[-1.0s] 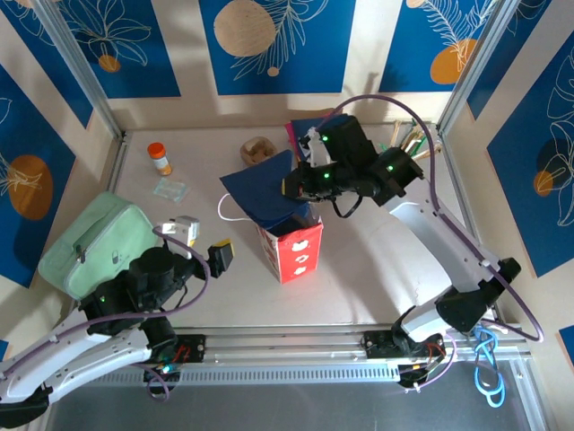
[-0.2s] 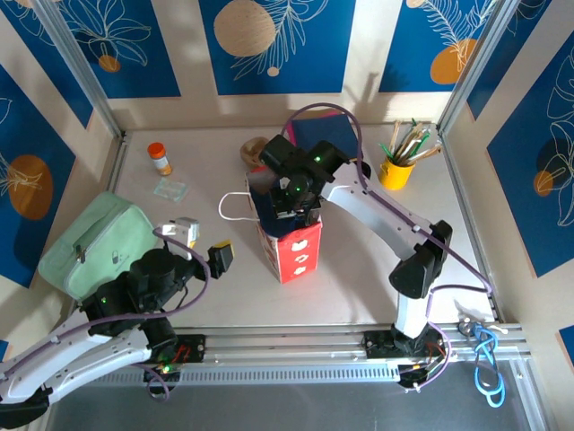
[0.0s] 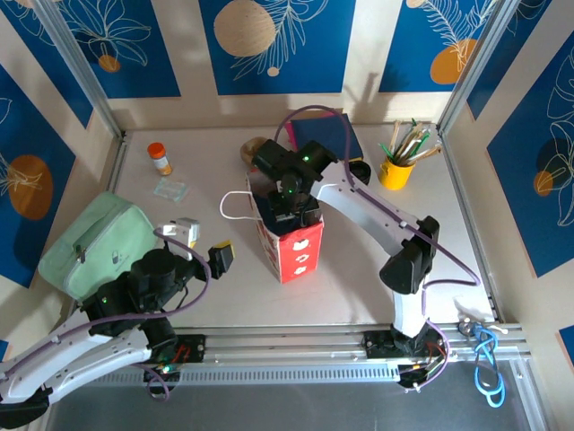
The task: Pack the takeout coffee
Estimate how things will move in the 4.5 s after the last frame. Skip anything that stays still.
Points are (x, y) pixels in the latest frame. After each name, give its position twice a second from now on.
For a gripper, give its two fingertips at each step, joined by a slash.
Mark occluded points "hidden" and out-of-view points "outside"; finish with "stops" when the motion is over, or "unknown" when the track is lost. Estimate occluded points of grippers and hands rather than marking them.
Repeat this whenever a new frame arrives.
robot's left gripper: (200, 233)/(230, 241) (200, 233)/(230, 242) (200, 234)/(229, 242) (190, 230)/(223, 239) (169, 222)/(208, 229) (155, 221)/(195, 221) (154, 221)/(190, 219) (161, 222)/(194, 222) (171, 209)/(202, 212) (168, 204)/(199, 205)
robot's right gripper: (290, 215)/(291, 215) (285, 218)/(294, 215) (280, 199)/(296, 195) (298, 180)/(320, 176) (338, 183)/(365, 185) (367, 190)/(397, 197) (378, 200)/(409, 206) (366, 214)/(396, 216) (364, 203)/(394, 202) (366, 201)/(395, 201)

